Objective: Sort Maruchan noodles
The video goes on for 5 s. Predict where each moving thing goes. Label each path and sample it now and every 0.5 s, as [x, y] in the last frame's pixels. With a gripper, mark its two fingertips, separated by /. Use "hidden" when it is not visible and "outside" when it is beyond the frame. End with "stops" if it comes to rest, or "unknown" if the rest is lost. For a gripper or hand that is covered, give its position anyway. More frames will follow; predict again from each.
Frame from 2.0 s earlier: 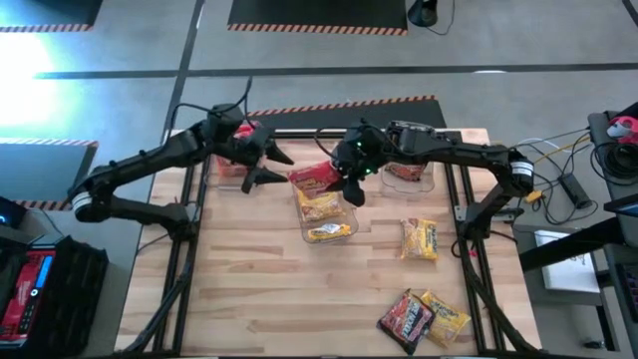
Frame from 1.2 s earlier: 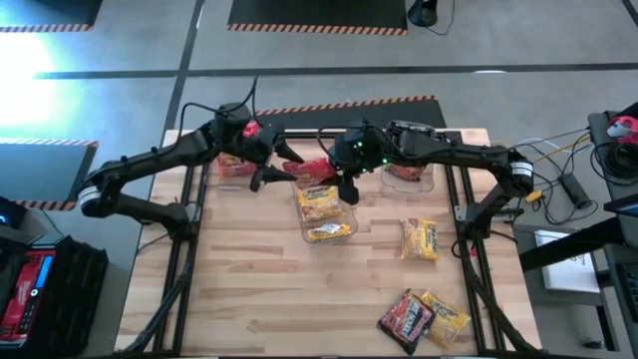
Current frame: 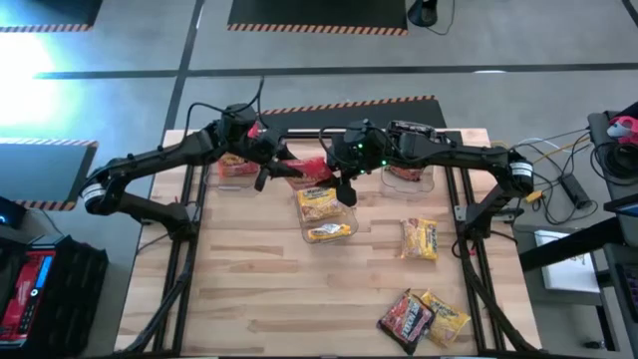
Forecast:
red noodle packet: [307, 173] [298, 166] [264, 158] [246, 159] [240, 162] [239, 164] [242, 168] [243, 172] [238, 172] stops
robot's left gripper: [305, 168]/[303, 173] [299, 162]/[298, 167] [262, 154]/[263, 158] [243, 160]/[244, 164] [230, 161]/[232, 165] [232, 164]/[235, 168] [237, 169]/[239, 172] [242, 172]/[244, 176] [227, 158]/[234, 166] [245, 140]/[252, 148] [273, 157]/[276, 167]
robot's right gripper: [317, 184]/[316, 176] [338, 181]/[339, 170] [344, 182]/[345, 171] [339, 185]/[340, 174] [336, 189]/[336, 178] [337, 188]/[338, 177] [340, 185]/[341, 173] [337, 180]/[339, 170] stops

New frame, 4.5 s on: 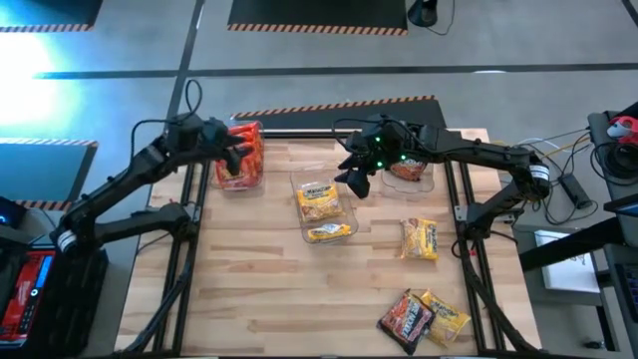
black noodle packet: [406, 321] [406, 321] [406, 321] [406, 321] [406, 321] [406, 321] [406, 321] [406, 321] [406, 321] [403, 317] [377, 293]
robot's left gripper: [245, 140]/[252, 148] [273, 157]/[276, 167] [297, 167]/[302, 177] [321, 181]/[329, 190] [319, 202]/[326, 213] [324, 231]/[329, 243] [345, 255]/[349, 267] [365, 278]/[368, 289] [382, 319]/[383, 333] [390, 324]/[391, 337] [383, 315]/[385, 327]
robot's right gripper: [335, 179]/[338, 169] [335, 178]/[339, 170] [333, 177]/[337, 168] [336, 181]/[338, 171] [352, 201]/[354, 194] [371, 244]/[377, 237] [399, 290]/[405, 281] [425, 324]/[431, 314] [418, 326]/[422, 317] [410, 315]/[415, 305] [383, 292]/[388, 283]

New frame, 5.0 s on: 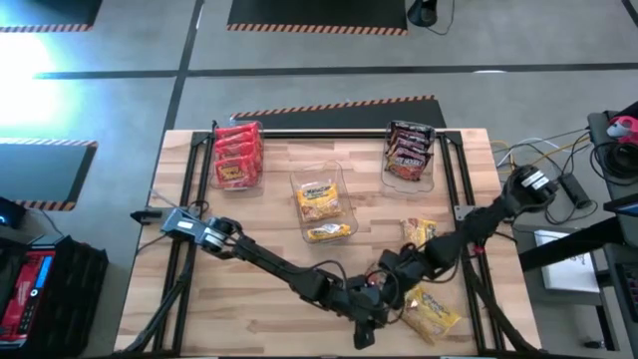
black noodle packet: [377, 293] [373, 293] [372, 290] [371, 290] [370, 290] [370, 290] [369, 288] stops
robot's left gripper: [383, 315]/[385, 327] [370, 293]/[373, 305] [357, 286]/[361, 297] [353, 288]/[357, 299] [352, 287]/[355, 298] [351, 286]/[355, 297] [352, 285]/[356, 296] [351, 284]/[355, 295] stops
robot's right gripper: [383, 292]/[388, 283] [384, 298]/[388, 288] [393, 308]/[399, 299] [393, 301]/[400, 295] [389, 292]/[395, 288] [388, 291]/[394, 287] [384, 284]/[390, 280] [378, 279]/[382, 274] [372, 283]/[376, 278] [373, 283]/[377, 278] [376, 288]/[381, 283]

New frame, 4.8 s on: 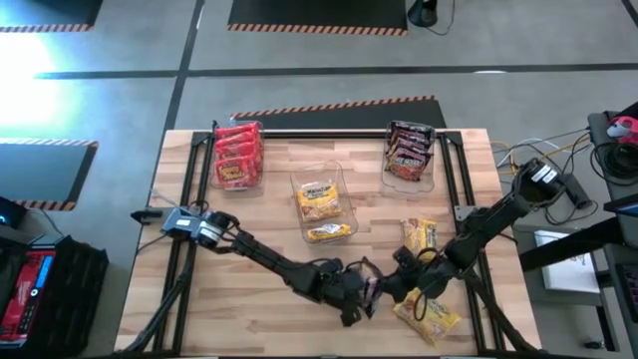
black noodle packet: [367, 287] [366, 282] [368, 281] [368, 280] [367, 279] [365, 275] [366, 261] [382, 217] [402, 179] [409, 172] [407, 176]
robot's left gripper: [353, 282]/[357, 292] [353, 280]/[357, 289] [357, 277]/[361, 286] [358, 276]/[362, 285] [355, 277]/[360, 287] [345, 270]/[350, 280] [340, 256]/[344, 267] [320, 231]/[325, 242] [306, 211]/[311, 221] [309, 190]/[314, 200] [306, 148]/[312, 157]
robot's right gripper: [375, 290]/[379, 285] [373, 282]/[378, 277] [373, 277]/[375, 275] [374, 277]/[376, 275] [374, 277]/[375, 276] [373, 277]/[374, 276] [369, 265]/[370, 263] [385, 221]/[386, 219] [402, 167]/[403, 164] [418, 159]/[418, 157] [411, 171]/[411, 169]

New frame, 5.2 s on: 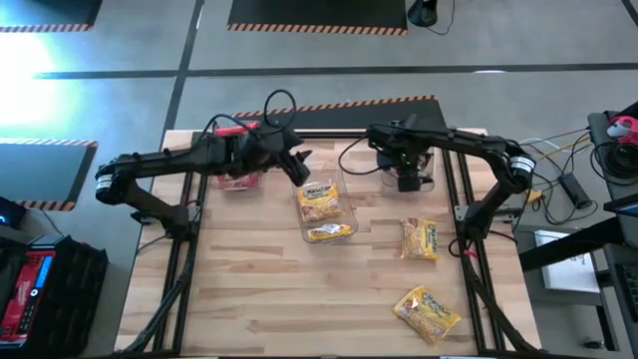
yellow noodle packet: [419, 239] [419, 239] [419, 239] [419, 239] [419, 239] [419, 239] [419, 239] [385, 257] stops
robot's left gripper: [304, 142]/[311, 150] [302, 134]/[309, 142] [310, 150]/[314, 159] [299, 175]/[303, 182] [303, 204]/[305, 211] [310, 216]/[312, 224] [313, 211]/[316, 220] [312, 212]/[314, 221] [303, 217]/[307, 225] [292, 223]/[298, 228] [293, 226]/[298, 232]
robot's right gripper: [406, 170]/[405, 168] [414, 151]/[413, 145] [381, 161]/[383, 157] [360, 196]/[362, 192] [376, 236]/[379, 232] [418, 243]/[422, 238] [416, 249]/[419, 245] [374, 266]/[375, 263] [357, 249]/[358, 246] [354, 244]/[354, 240] [348, 238]/[347, 233]

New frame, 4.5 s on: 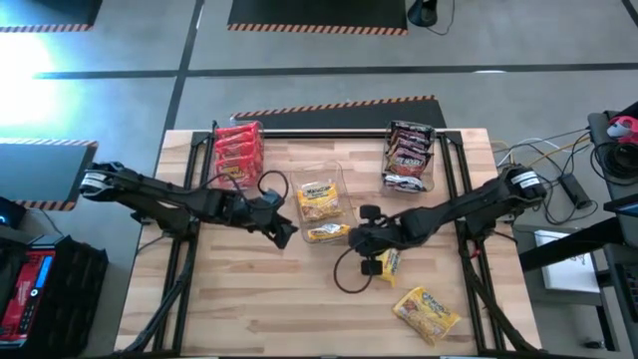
yellow noodle packet: [384, 262] [384, 262] [385, 261] [385, 262] [384, 262] [384, 262] [382, 261] [379, 267] [376, 282] [374, 288] [370, 297]
clear plastic tray: [324, 203] [324, 204] [324, 204] [326, 209] [329, 215] [331, 220] stops
yellow noodle packet: [319, 202] [319, 202] [320, 202] [323, 206] [326, 211] [329, 215] stops
yellow noodle packet: [329, 231] [329, 232] [330, 232] [330, 237] [330, 243] [330, 249] stops
robot's left gripper: [292, 223]/[298, 228] [293, 226]/[298, 232] [295, 229]/[301, 235] [297, 229]/[302, 234] [297, 228]/[303, 234] [297, 229]/[303, 234] [298, 236]/[303, 243] [303, 255]/[307, 262] [312, 266]/[315, 273] [333, 279]/[338, 287] [343, 285]/[350, 292]
robot's right gripper: [354, 244]/[354, 240] [348, 238]/[347, 233] [352, 238]/[351, 233] [350, 250]/[350, 247] [346, 263]/[345, 260] [348, 259]/[348, 256] [372, 274]/[373, 271] [382, 267]/[384, 265] [385, 299]/[385, 296] [375, 295]/[375, 293] [371, 302]/[371, 299]

